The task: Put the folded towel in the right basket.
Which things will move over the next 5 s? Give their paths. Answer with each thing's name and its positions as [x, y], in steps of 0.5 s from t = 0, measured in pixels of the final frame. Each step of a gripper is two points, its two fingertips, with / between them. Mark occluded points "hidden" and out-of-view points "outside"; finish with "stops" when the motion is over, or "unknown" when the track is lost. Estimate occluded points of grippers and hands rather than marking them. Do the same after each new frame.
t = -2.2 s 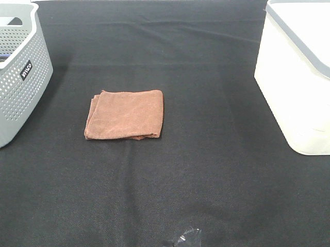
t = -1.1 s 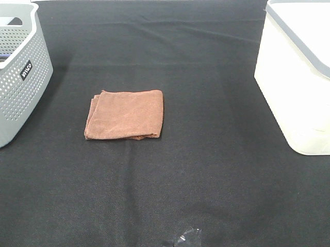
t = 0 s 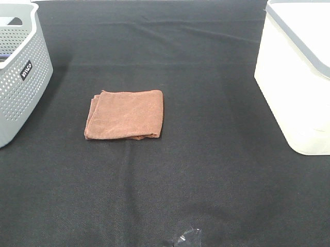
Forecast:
folded brown towel: [125, 115] [125, 115] [125, 115] [125, 115] [125, 115] [125, 115] [125, 115] [125, 115] [124, 115] [118, 116] [118, 96]
black robot gripper: outside outside outside outside outside [187, 53]/[234, 75] [175, 68]/[216, 90] [161, 88]/[194, 108] [141, 102]/[169, 120] [123, 113]/[143, 120] [123, 96]/[134, 94]

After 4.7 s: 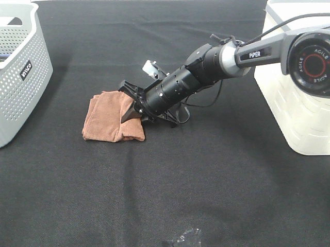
folded brown towel: [114, 116] [122, 77] [162, 28] hidden [326, 51] hidden hidden hidden hidden hidden hidden
black robot gripper: [122, 121]/[134, 119] [123, 74]/[134, 72] outside outside outside outside outside outside outside outside outside

